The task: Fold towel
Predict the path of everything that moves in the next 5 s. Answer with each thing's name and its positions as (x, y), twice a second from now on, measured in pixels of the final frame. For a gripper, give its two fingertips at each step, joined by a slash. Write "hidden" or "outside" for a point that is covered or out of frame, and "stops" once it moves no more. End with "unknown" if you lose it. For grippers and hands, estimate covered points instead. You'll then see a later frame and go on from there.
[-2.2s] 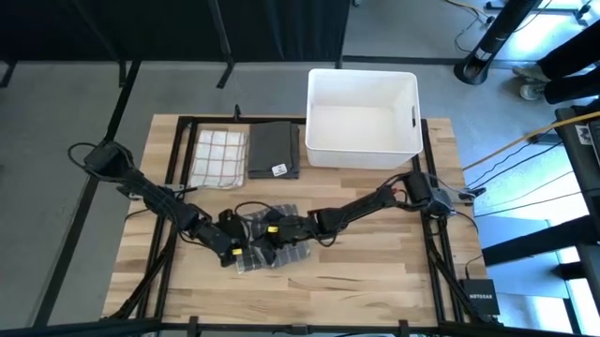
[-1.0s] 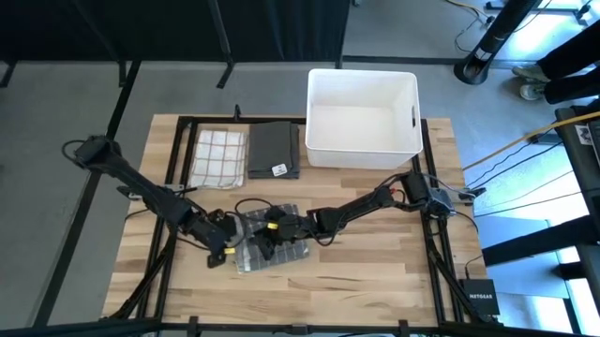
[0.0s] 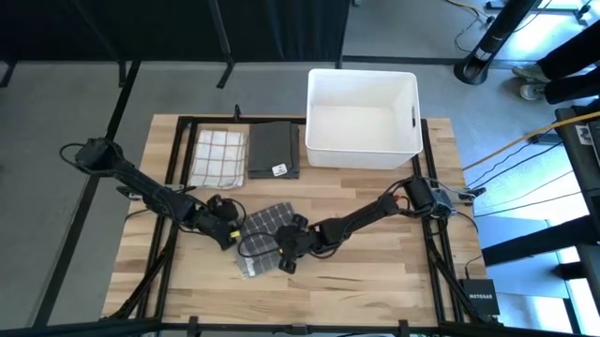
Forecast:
gray plaid towel: (268, 240) (293, 248) (293, 248) (295, 236) (297, 224) stops
dark gray towel with tag: (274, 150) (274, 150) (274, 150) (274, 150) (274, 150) (274, 150) (274, 150) (274, 150) (274, 151) (277, 158) (279, 166)
robot's left gripper: (236, 220)/(239, 229) (246, 241)/(247, 250) (255, 227)/(257, 236) (264, 244)/(264, 254) (264, 245)/(263, 255) (264, 198)/(265, 209) (260, 167)/(262, 180) (263, 168)/(264, 181) (263, 162)/(264, 174) (264, 170)/(264, 172) (268, 172)/(268, 173)
robot's right gripper: (276, 248)/(279, 238) (306, 254)/(307, 243) (309, 255)/(312, 245) (318, 241)/(318, 231) (315, 217)/(315, 208) (314, 258)/(316, 247) (316, 252)/(320, 242) stops

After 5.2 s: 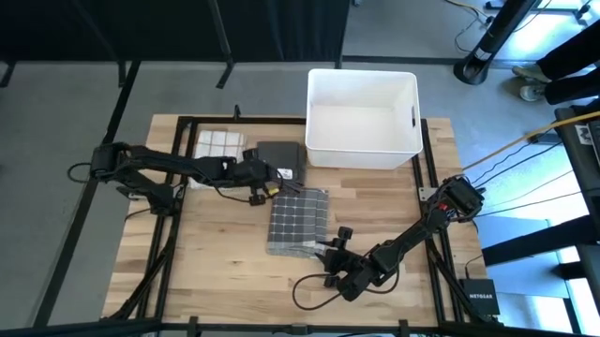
gray plaid towel: (297, 222) (297, 222) (297, 236) (297, 247) (296, 247) (294, 246) (293, 246) (293, 246) (293, 246) (299, 242) (298, 244)
dark gray towel with tag: (280, 168) (289, 188) (295, 208) (300, 222) (297, 228) (296, 231) (293, 238) (291, 242) stops
robot's left gripper: (270, 175)/(270, 176) (279, 192)/(279, 194) (281, 212)/(281, 214) (286, 213)/(286, 215) (280, 222)/(280, 225) (279, 228)/(279, 231) (264, 255)/(260, 266) (259, 226)/(259, 238) (253, 229)/(253, 240) (260, 249)/(258, 260) (258, 257)/(257, 268)
robot's right gripper: (315, 252)/(318, 242) (315, 252)/(318, 242) (315, 253)/(318, 242) (316, 251)/(319, 241) (320, 260)/(323, 249) (325, 268)/(326, 257) (324, 267)/(326, 255) (321, 264)/(323, 253) (321, 243)/(325, 234) (320, 225)/(324, 216) (331, 254)/(332, 244)

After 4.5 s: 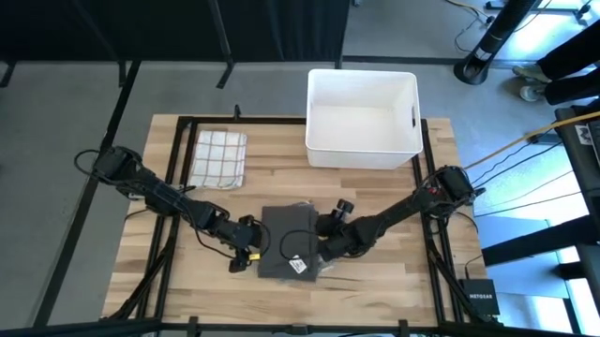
robot's left gripper: (260, 249)/(258, 260) (258, 257)/(257, 268) (275, 266)/(274, 276) (258, 267)/(256, 277) (272, 217)/(273, 227) (271, 216)/(271, 226) (271, 220)/(272, 222) (273, 215)/(273, 215) (273, 210)/(273, 211) (272, 216)/(272, 217) (272, 221)/(272, 221)
robot's right gripper: (320, 225)/(324, 216) (331, 254)/(332, 244) (325, 258)/(327, 247) (328, 258)/(329, 248) (322, 252)/(324, 242) (321, 252)/(324, 242) (321, 253)/(323, 242) (322, 256)/(324, 245) (323, 257)/(325, 247) (329, 250)/(331, 239) (302, 223)/(304, 206)

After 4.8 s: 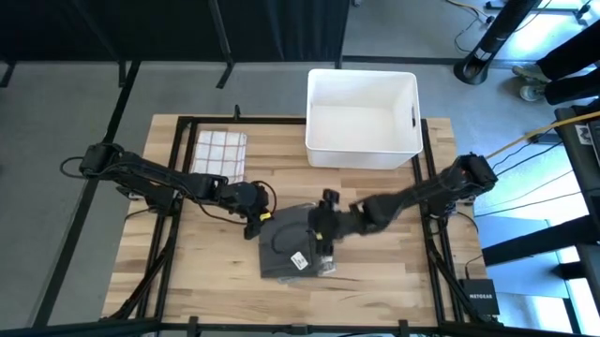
dark gray towel with tag: (288, 242) (288, 245) (290, 248) (294, 260) (300, 277) (302, 273) (301, 271) (304, 276) (301, 268) (299, 254) (296, 245)
robot's left gripper: (273, 218)/(273, 218) (271, 224)/(271, 224) (272, 225)/(272, 225) (281, 241)/(281, 242) (290, 259)/(290, 260) (296, 264)/(296, 265) (295, 266)/(295, 267) (300, 283)/(299, 284) (295, 250)/(295, 251) (280, 229)/(280, 229) (275, 219)/(276, 220)
robot's right gripper: (307, 230)/(310, 214) (300, 232)/(300, 218) (302, 230)/(301, 228) (311, 239)/(311, 237) (327, 272)/(326, 271) (325, 261)/(324, 259) (324, 268)/(324, 266) (332, 283)/(332, 282) (313, 255)/(312, 253) (308, 236)/(308, 235) (302, 229)/(303, 225)

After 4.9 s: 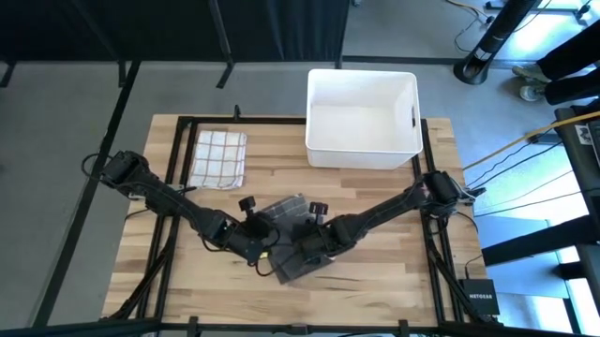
gray plaid towel: (292, 236) (292, 235) (292, 235) (292, 235) (292, 235) (292, 235) (291, 234) (308, 231) (342, 226) (349, 225) (350, 225)
dark gray towel with tag: (296, 246) (294, 242) (292, 239) (290, 239) (290, 239) (290, 239) (289, 238) (306, 234) (340, 227) (349, 226) (349, 226)
robot's left gripper: (275, 221)/(276, 221) (271, 215)/(274, 224) (269, 230)/(271, 239) (269, 231)/(271, 240) (287, 206)/(290, 215) (288, 203)/(290, 211) (258, 228)/(260, 238) (277, 218)/(279, 226) (302, 213)/(303, 222) (245, 200)/(248, 209) (222, 179)/(227, 192)
robot's right gripper: (303, 230)/(304, 228) (304, 215)/(307, 202) (299, 225)/(302, 215) (302, 222)/(306, 213) (293, 239)/(297, 232) (295, 244)/(298, 237) (286, 245)/(288, 236) (310, 244)/(312, 236) (352, 232)/(354, 224) (316, 254)/(319, 245) (313, 259)/(316, 250)

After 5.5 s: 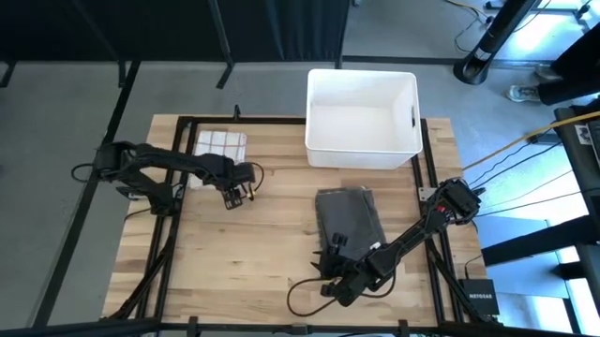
gray plaid towel: (350, 225) (350, 225) (350, 225) (350, 225) (341, 227) (317, 235) (310, 234) stops
dark gray towel with tag: (349, 226) (349, 226) (349, 226) (349, 226) (339, 229) (315, 238) (308, 237) stops
white checked towel: (218, 159) (217, 156) (226, 169) (237, 183) (252, 191) (272, 198) (279, 200) (288, 206) (299, 214) (302, 220) (308, 225)
robot's left gripper: (230, 179)/(234, 191) (232, 174)/(235, 182) (237, 181)/(237, 181) (249, 195)/(249, 196) (259, 197)/(260, 197) (273, 198)/(274, 199) (280, 196)/(280, 197) (286, 202)/(286, 203) (303, 209)/(304, 211) (302, 227)/(302, 228) (316, 241)/(317, 243)
robot's right gripper: (311, 261)/(314, 252) (311, 262)/(313, 252) (313, 265)/(315, 255) (346, 243)/(350, 234) (336, 238)/(340, 231) (312, 248)/(315, 241) (315, 246)/(318, 238) (346, 248)/(349, 240) (334, 254)/(337, 246) stops

